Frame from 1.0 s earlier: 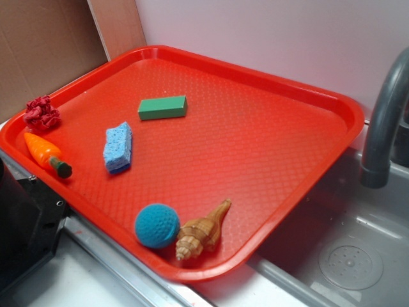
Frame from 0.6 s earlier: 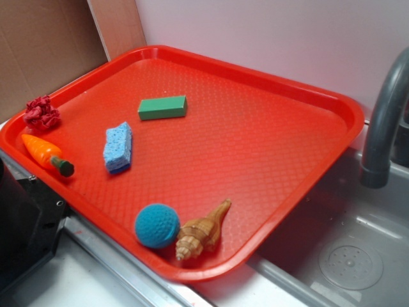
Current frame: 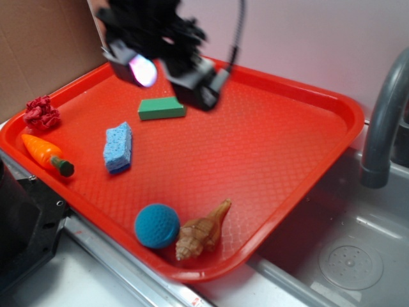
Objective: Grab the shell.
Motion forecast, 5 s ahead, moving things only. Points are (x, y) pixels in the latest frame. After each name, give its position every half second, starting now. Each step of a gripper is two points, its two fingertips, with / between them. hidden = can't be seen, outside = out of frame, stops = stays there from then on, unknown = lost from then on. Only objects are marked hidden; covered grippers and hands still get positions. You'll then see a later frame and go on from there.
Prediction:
brown spiral shell: (201, 233) (201, 233) (201, 233) (201, 233) (201, 233) (194, 232) (187, 232) (180, 223) (165, 201) (191, 194) (193, 193)
blue dimpled ball: (157, 226) (157, 226) (157, 226) (157, 226) (157, 226) (152, 225) (148, 224) (148, 221) (127, 207) (116, 197) (116, 197)
robot's right gripper: (156, 90)/(205, 106) (196, 137)/(243, 146) (213, 179)/(263, 199) (215, 207)/(265, 238) (189, 210)/(235, 243) (179, 220)/(218, 256) (168, 223)/(204, 258) (187, 239)/(212, 266) (166, 132)/(186, 147) (120, 54)/(135, 59) (150, 136)/(191, 145)

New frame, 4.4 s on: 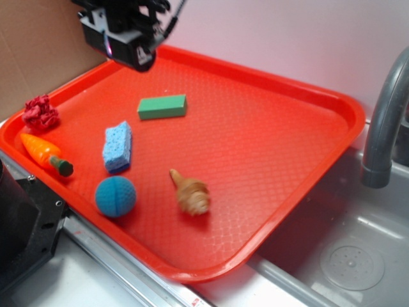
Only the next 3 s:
brown spiral shell: (191, 194) (193, 193) (195, 193) (203, 195) (206, 196) (198, 178) (151, 84)
robot's right gripper: (127, 61)/(140, 66) (143, 125)/(176, 133) (180, 163)/(234, 170) (195, 195)/(255, 194) (189, 209)/(249, 210) (201, 212)/(248, 218) (162, 115)/(194, 131)

